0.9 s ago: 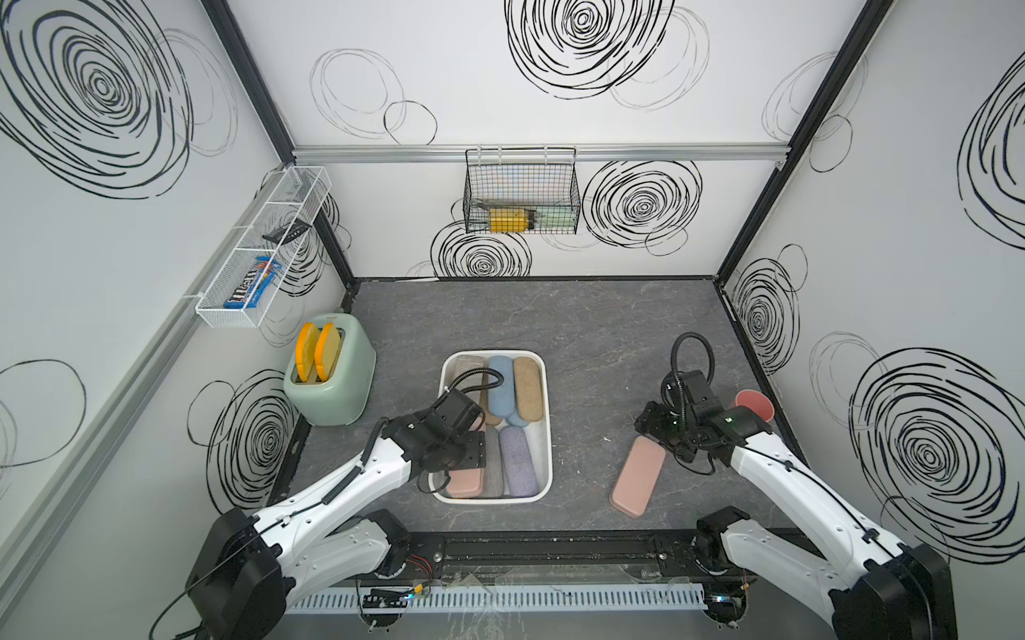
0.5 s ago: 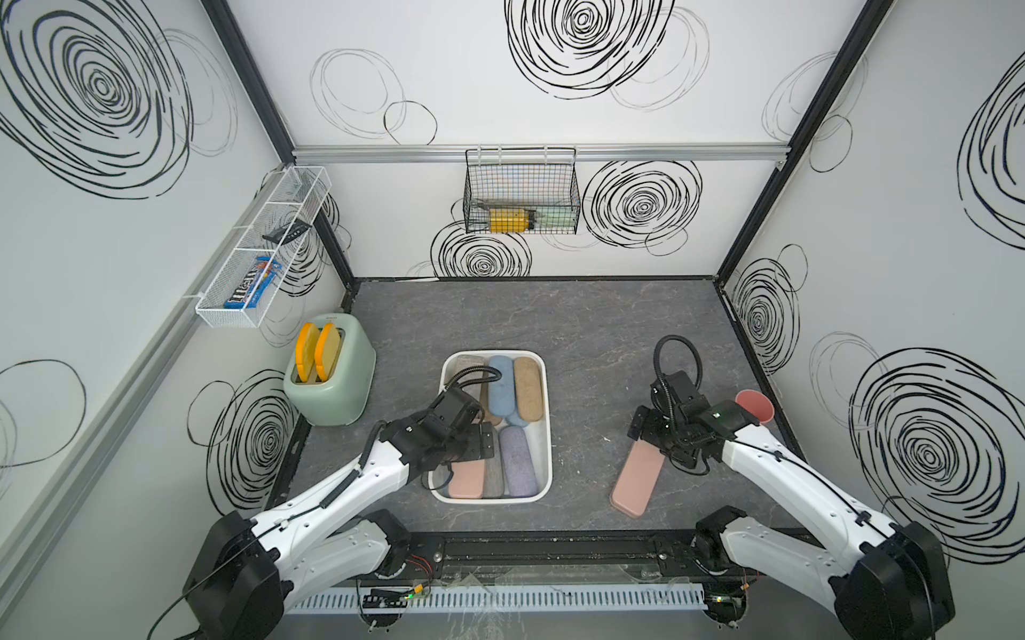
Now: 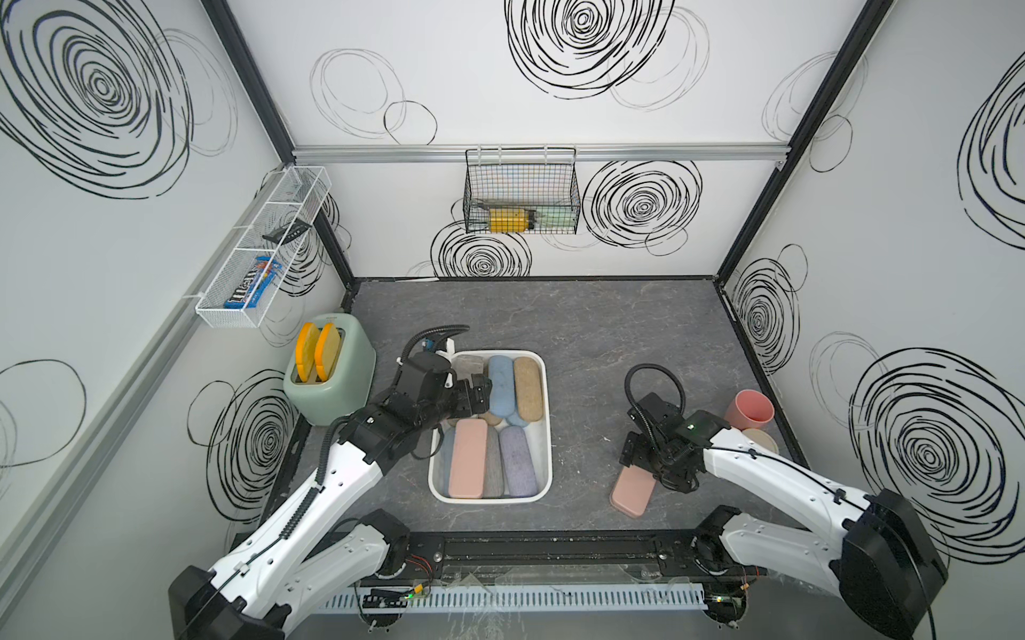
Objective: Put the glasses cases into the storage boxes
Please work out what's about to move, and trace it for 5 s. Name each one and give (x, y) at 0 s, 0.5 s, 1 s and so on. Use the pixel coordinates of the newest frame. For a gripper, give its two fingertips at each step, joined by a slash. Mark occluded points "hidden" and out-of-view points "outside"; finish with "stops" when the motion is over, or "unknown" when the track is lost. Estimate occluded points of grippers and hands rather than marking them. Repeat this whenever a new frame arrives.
pink glasses case: (639, 475) (639, 475) (640, 472) (604, 447) (528, 435) (515, 454) stops
left gripper: (489, 400)/(485, 384) (476, 408)/(474, 390) (475, 406)/(473, 389) (476, 406)/(475, 389) (477, 408)/(476, 390) (477, 408)/(476, 390) (477, 408)/(476, 390) (478, 410)/(477, 393) (481, 412)/(479, 394) (471, 406)/(468, 388) (443, 390)/(436, 369)
right gripper: (625, 461)/(660, 477) (618, 468)/(657, 483) (618, 467)/(658, 481) (582, 446)/(622, 452) (508, 438)/(548, 432) (494, 454)/(535, 448) (496, 458)/(538, 454) (493, 453)/(535, 451) (488, 444)/(529, 442) (522, 430)/(555, 422) (612, 407)/(629, 390)

